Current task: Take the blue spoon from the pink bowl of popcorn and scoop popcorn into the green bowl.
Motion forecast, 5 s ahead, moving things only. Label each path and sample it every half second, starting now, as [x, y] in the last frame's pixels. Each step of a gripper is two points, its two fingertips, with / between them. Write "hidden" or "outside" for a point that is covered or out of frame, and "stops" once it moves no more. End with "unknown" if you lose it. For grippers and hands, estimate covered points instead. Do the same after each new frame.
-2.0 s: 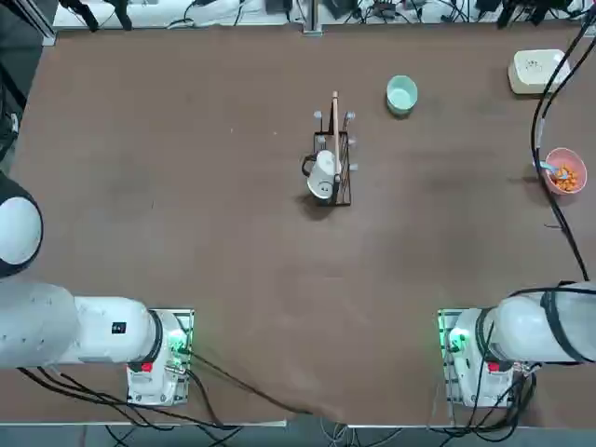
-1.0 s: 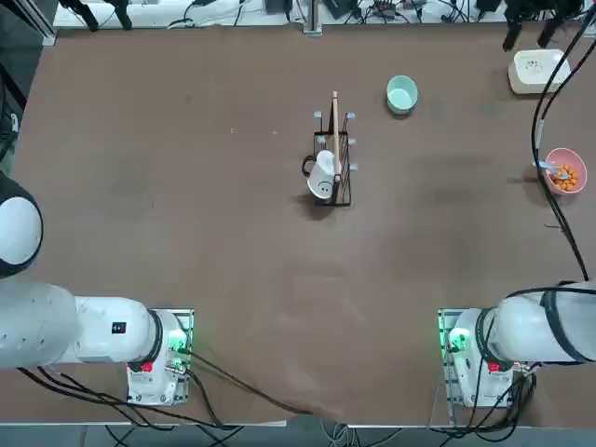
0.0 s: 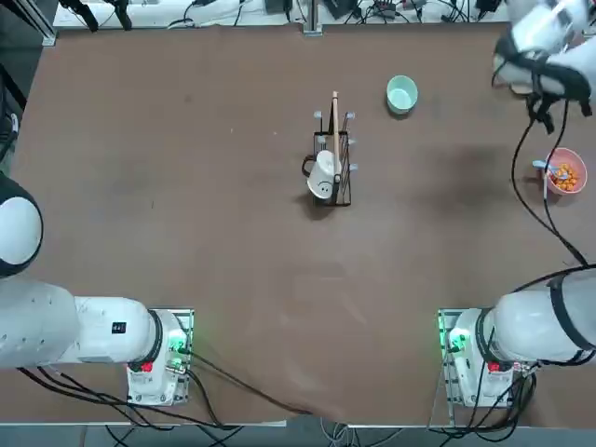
right gripper: [550, 132]/[588, 115] [535, 164]/[563, 150] [528, 176]/[551, 162] [529, 175]/[549, 162] [533, 173]/[547, 163] [536, 172]/[545, 165] [538, 169]/[545, 163] [539, 165]/[545, 161] [540, 162]/[545, 158] [506, 131]/[511, 128] [472, 101]/[477, 97]

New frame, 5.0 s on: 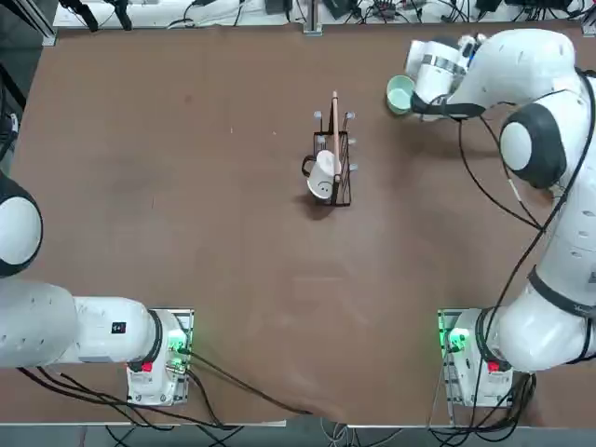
right gripper: [472, 101]/[477, 97] [451, 92]/[456, 89] [431, 84]/[435, 81] [410, 76]/[413, 73] [402, 75]/[406, 72] [410, 68]/[413, 65] [425, 58]/[429, 55] [434, 68]/[438, 65] [465, 106]/[470, 102] [524, 123]/[529, 120] [560, 144]/[565, 140]

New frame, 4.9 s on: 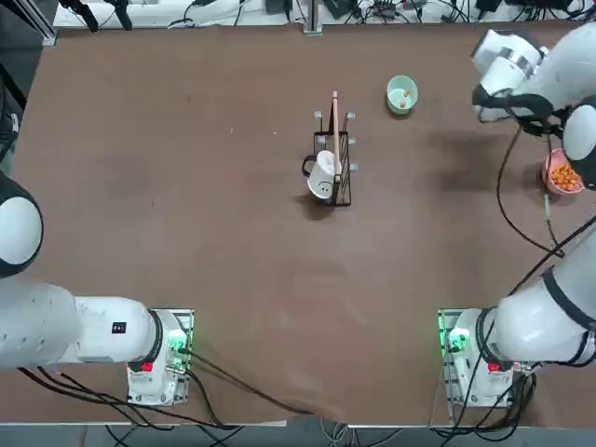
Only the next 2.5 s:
blue spoon: hidden [565, 162] [556, 165] [550, 168] [560, 169] [560, 169]
right gripper: [561, 140]/[565, 136] [557, 156]/[562, 153] [547, 161]/[552, 156] [533, 148]/[563, 136] [505, 126]/[536, 124] [482, 84]/[512, 88]

